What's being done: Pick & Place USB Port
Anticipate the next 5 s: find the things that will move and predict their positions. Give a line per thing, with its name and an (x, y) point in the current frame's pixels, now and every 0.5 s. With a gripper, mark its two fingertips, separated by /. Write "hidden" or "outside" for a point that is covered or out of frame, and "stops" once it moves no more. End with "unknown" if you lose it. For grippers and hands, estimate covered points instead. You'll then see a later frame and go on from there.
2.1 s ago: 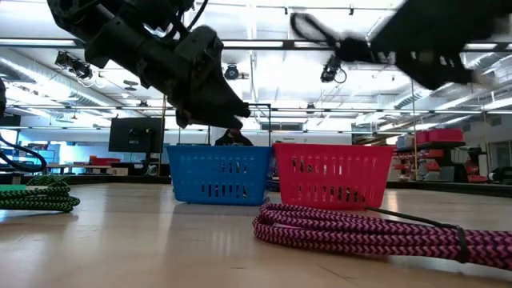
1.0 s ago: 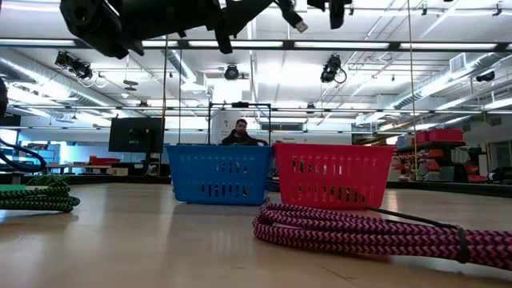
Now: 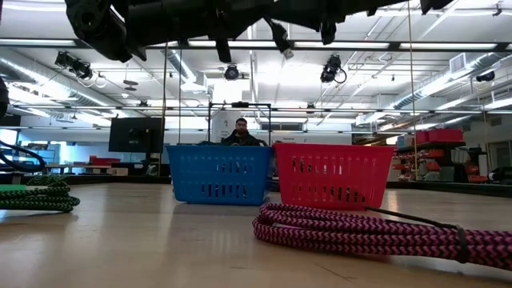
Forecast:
black USB cable: (276, 18) (246, 78) (220, 108) (215, 110) (213, 131) (211, 157) (210, 172) stops
robot's left gripper: (272, 10)/(272, 7) (253, 86)/(254, 84) (232, 108)/(233, 105) (228, 106)/(229, 103) (224, 132)/(231, 123) (225, 133)/(239, 120) (236, 123)/(249, 113) (239, 123)/(251, 113) (243, 120)/(254, 107) stops
robot's right gripper: (269, 9)/(270, 13) (301, 42)/(303, 47) (305, 39)/(307, 44) (305, 39)/(307, 44) (304, 38)/(306, 43) (306, 44)/(308, 49) (387, 45)/(379, 59) outside/(499, 88) outside outside outside

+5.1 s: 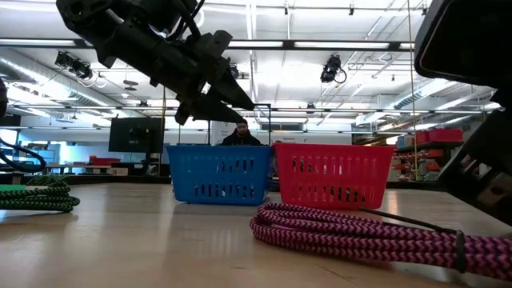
pink braided USB cable: (422, 242) (419, 242) (412, 242) (413, 197) (392, 127) (330, 61) (326, 113) (323, 148) (323, 158) (322, 163) (322, 166)
robot's right gripper: outside outside outside outside (426, 75)/(426, 75) (345, 63)/(345, 63) (336, 121)/(336, 121) (334, 153)/(334, 153) (334, 158)/(338, 160) (315, 128)/(322, 131) (322, 144)/(329, 143)

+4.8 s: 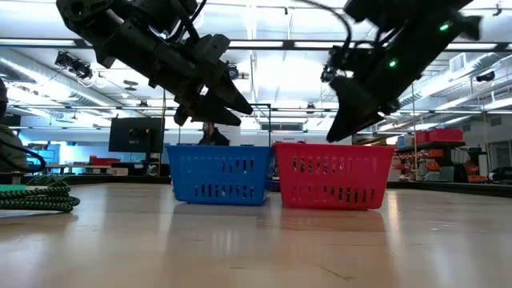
black USB cable: (210, 172) (210, 172) (210, 172) (210, 172) (208, 172) (205, 172) (203, 172) (201, 172) (199, 172) stops
red plastic basket: (333, 175) (333, 175) (333, 175) (333, 175) (331, 175) (329, 175) (328, 175) (326, 175) (324, 175) stops
blue plastic basket: (219, 174) (219, 174) (219, 174) (219, 174) (217, 174) (214, 174) (213, 174) (211, 174) (208, 174) stops
robot's right gripper: (329, 139)/(335, 138) (307, 150)/(314, 151) (309, 161)/(314, 163) (326, 165)/(320, 159) (330, 174)/(323, 166) (321, 184)/(315, 175) (316, 182)/(314, 179) (314, 186)/(311, 182) (313, 184)/(309, 177) (309, 180)/(306, 172) (306, 179)/(302, 172)

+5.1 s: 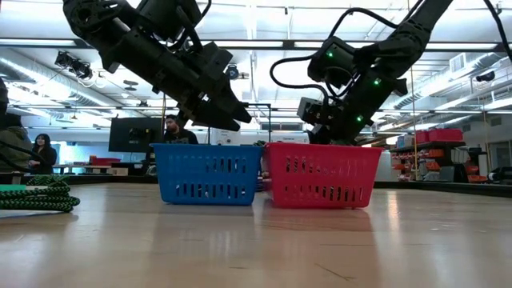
black USB cable: hidden hidden hidden hidden hidden (313, 106) (306, 76) (294, 26) (274, 14) (259, 25) (234, 51)
robot's left gripper: (240, 128)/(250, 120) (240, 128)/(250, 120) (240, 128)/(250, 120) (240, 128)/(250, 120) (240, 128)/(250, 120) (240, 128)/(250, 120) (258, 103)/(265, 91) (276, 37)/(274, 18) (274, 12)/outside (274, 5)/(274, 3) (259, 66)/(260, 65)
robot's right gripper: (306, 179)/(302, 172) (304, 179)/(300, 172) (304, 179)/(300, 173) (305, 186)/(300, 180) (306, 195)/(306, 195) (308, 127)/(308, 127) (297, 46)/(297, 46) outside outside outside (271, 10)/(271, 12)

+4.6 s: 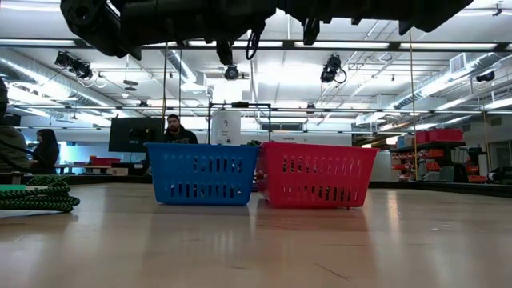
black USB cable: (257, 28) (228, 57) (200, 86) (196, 110) (197, 131) (202, 133) (207, 129) (213, 126) (202, 126) stops
robot's left gripper: (275, 9)/(275, 8) (248, 76)/(248, 74) (220, 83)/(220, 82) (217, 101)/(218, 100) (222, 126)/(223, 124) (221, 134)/(230, 124) (218, 131)/(236, 113) (216, 116)/(232, 92) (217, 115)/(233, 94) (156, 97)/(168, 70) outside/(17, 100)
robot's right gripper: outside (275, 19)/(275, 21) (282, 21)/(282, 24) (283, 21)/(283, 24) (283, 22)/(283, 24) (283, 21)/(283, 24) (284, 26)/(284, 28) (284, 26)/(284, 29) (285, 29)/(285, 31) stops

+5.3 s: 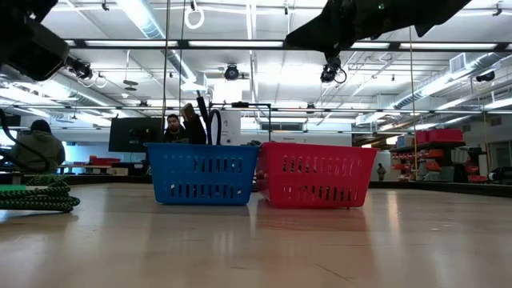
green braided USB cable: (24, 198) (25, 197) (25, 195) (52, 169) (116, 107) (181, 45) (243, 5) (276, 3) (284, 7) (297, 31) (313, 59)
robot's left gripper: outside outside outside outside outside (181, 10)/(182, 10) outside outside (295, 6)/(297, 3) (266, 16)/(270, 13) (227, 28)/(231, 28)
robot's right gripper: (288, 38)/(287, 41) (287, 37)/(287, 39) (287, 36)/(287, 38) (287, 37)/(287, 39) (288, 38)/(287, 40) (286, 16)/(285, 19) outside outside outside outside (307, 33)/(307, 34)

